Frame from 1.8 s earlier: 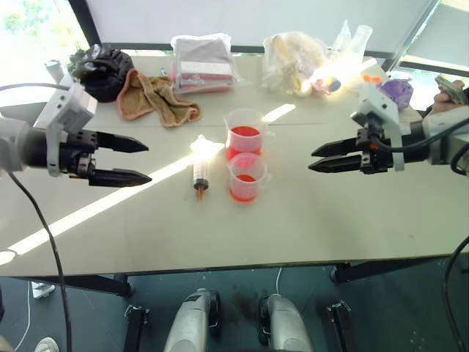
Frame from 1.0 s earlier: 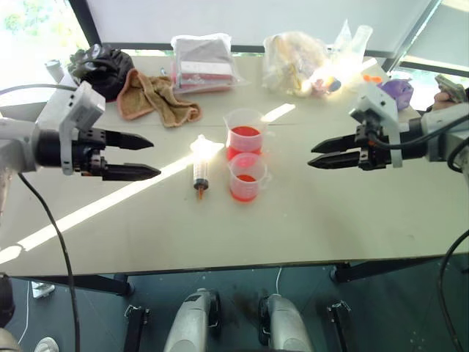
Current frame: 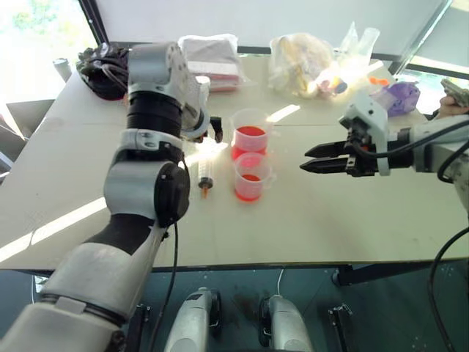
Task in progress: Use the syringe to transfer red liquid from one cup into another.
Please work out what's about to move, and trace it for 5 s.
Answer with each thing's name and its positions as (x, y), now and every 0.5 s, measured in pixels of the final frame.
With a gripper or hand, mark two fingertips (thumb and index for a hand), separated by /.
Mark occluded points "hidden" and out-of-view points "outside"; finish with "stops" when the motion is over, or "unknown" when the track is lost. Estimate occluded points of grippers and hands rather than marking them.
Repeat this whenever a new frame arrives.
clear syringe with orange tip: (206, 164) (206, 164) (207, 164) (206, 163) (181, 87) (248, 41) (269, 61) (259, 92) (257, 93) (256, 98) (255, 104)
left gripper: (219, 142)/(198, 141) (218, 152)/(197, 151) (217, 162)/(195, 161) (214, 165)/(198, 164) (189, 89)/(174, 90) (264, 40)/(240, 38) (283, 70)/(260, 61) (271, 100)/(251, 90) (270, 103)/(249, 93) (267, 106)/(248, 98) (266, 113)/(247, 103)
right gripper: (300, 166)/(304, 154) (299, 167)/(304, 155) (299, 168)/(304, 156) (299, 168)/(304, 156) (300, 167)/(306, 156) (297, 123)/(307, 113) (308, 51)/(318, 46) (274, 49)/(282, 48) (262, 54)/(267, 51) (257, 61)/(261, 58) (258, 68)/(262, 65)

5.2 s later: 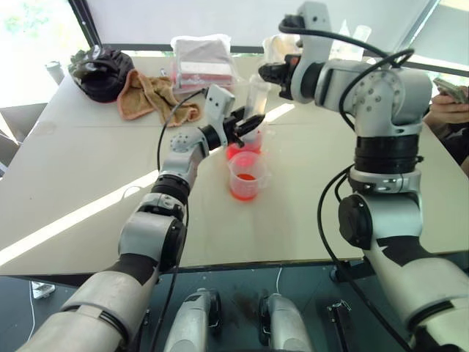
clear syringe with orange tip: (255, 107) (255, 106) (253, 103) (253, 102) (253, 100) (252, 95) (250, 96) (253, 96) (249, 73) (255, 76) (265, 108)
left gripper: (265, 115)/(247, 106) (265, 114)/(247, 105) (262, 115)/(245, 106) (263, 115)/(245, 105) (263, 114)/(245, 105) (262, 110)/(244, 101) (260, 113)/(242, 103) (263, 114)/(245, 105) (263, 90)/(241, 83) (270, 92)/(245, 83) (276, 129)/(253, 116)
right gripper: (258, 70)/(262, 68) (259, 68)/(263, 66) (256, 63)/(261, 61) (257, 61)/(262, 58) (258, 58)/(262, 56) (256, 51)/(260, 48) (256, 42)/(261, 40) (268, 14)/(274, 12) (268, 31)/(274, 29) (278, 34)/(284, 32) (294, 45)/(300, 42)
bystander's hand: (446, 98)/(462, 88) (443, 100)/(454, 91) (439, 100)/(443, 87) (439, 100)/(443, 87) (440, 100)/(445, 88) (443, 100)/(448, 87) (448, 102)/(452, 89) outside outside outside outside

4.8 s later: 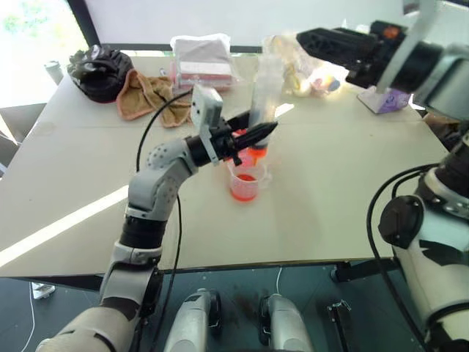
clear syringe with orange tip: (265, 103) (264, 115) (262, 125) (261, 125) (259, 128) (257, 131) (259, 134) (260, 134) (259, 125) (257, 114) (203, 96)
left gripper: (278, 123)/(254, 111) (274, 137)/(252, 124) (271, 147)/(251, 135) (270, 147)/(250, 135) (268, 149)/(248, 136) (267, 150)/(247, 137) (269, 149)/(248, 136) (271, 149)/(250, 136) (270, 139)/(249, 127) (269, 129)/(248, 117) (216, 100)/(200, 94)
right gripper: (296, 37)/(303, 34) (290, 57)/(297, 54) (281, 73)/(288, 71) (268, 83)/(275, 81) (264, 89)/(270, 87) (262, 95)/(268, 92) (262, 99)/(268, 97) (261, 102)/(271, 98) (282, 111)/(298, 101) (308, 113)/(318, 104) (301, 117)/(311, 109)

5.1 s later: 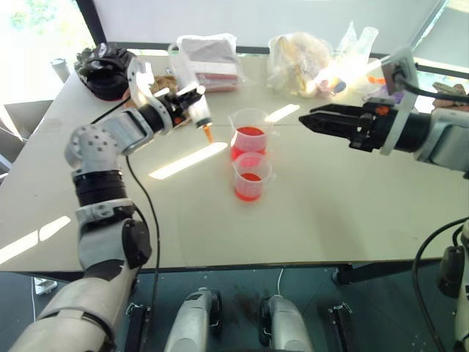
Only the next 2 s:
clear syringe with orange tip: (190, 92) (197, 165) (194, 166) (186, 166) (164, 169)
left gripper: (203, 94)/(188, 89) (208, 164)/(191, 157) (204, 165)/(188, 155) (196, 154)/(178, 144) (177, 150)/(154, 142)
right gripper: (298, 119)/(309, 111) (292, 115)/(304, 108) (280, 167)/(289, 148) (282, 176)/(291, 156) (287, 178)/(295, 160)
bystander's hand: (444, 100)/(458, 85) (443, 100)/(457, 85) (437, 101)/(443, 86) (434, 98)/(440, 82) (433, 97)/(440, 80)

